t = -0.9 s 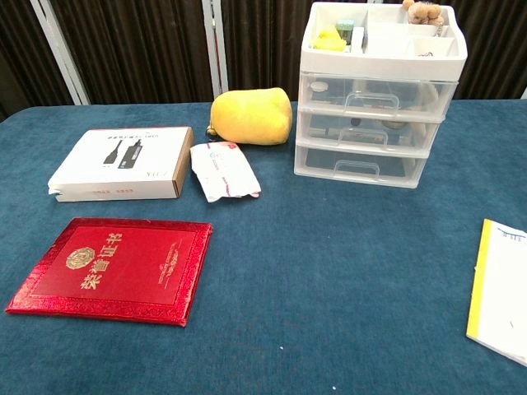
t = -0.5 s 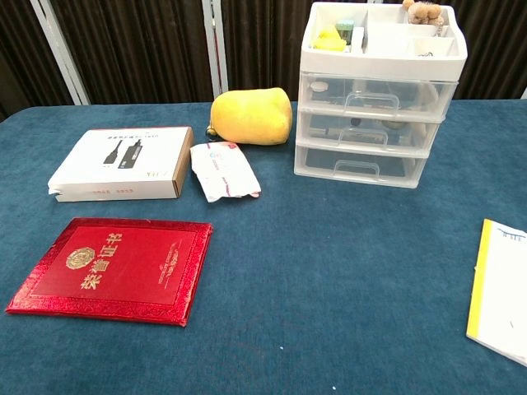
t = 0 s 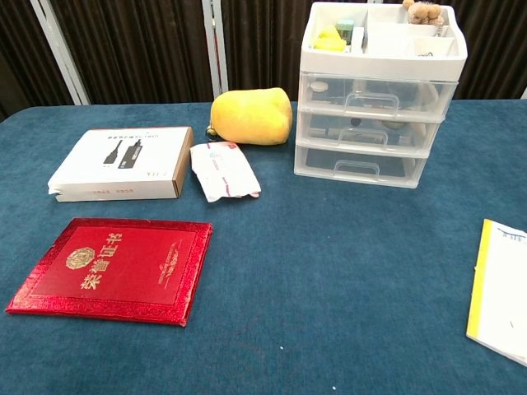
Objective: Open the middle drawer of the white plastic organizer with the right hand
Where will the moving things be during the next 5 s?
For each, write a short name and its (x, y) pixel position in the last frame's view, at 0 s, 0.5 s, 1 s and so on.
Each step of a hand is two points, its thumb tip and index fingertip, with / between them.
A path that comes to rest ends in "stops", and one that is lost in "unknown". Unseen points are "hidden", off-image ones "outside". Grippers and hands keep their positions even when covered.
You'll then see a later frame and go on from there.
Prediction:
translucent middle drawer: (366, 128) (366, 128) (366, 128) (366, 128) (364, 127) (356, 129) (349, 139) (349, 139) (349, 139) (347, 144) (343, 152)
white plastic organizer: (375, 94) (375, 94) (375, 94) (375, 94) (372, 93) (365, 94) stops
right robot hand: outside (474, 119)/(511, 175) (366, 153)/(375, 184) (352, 140)/(354, 160) (337, 139)/(344, 149) (324, 144)/(336, 154) (318, 150)/(330, 169) (342, 132)/(343, 177) (362, 130)/(369, 179) (372, 148)/(396, 169) (367, 163)/(395, 175)

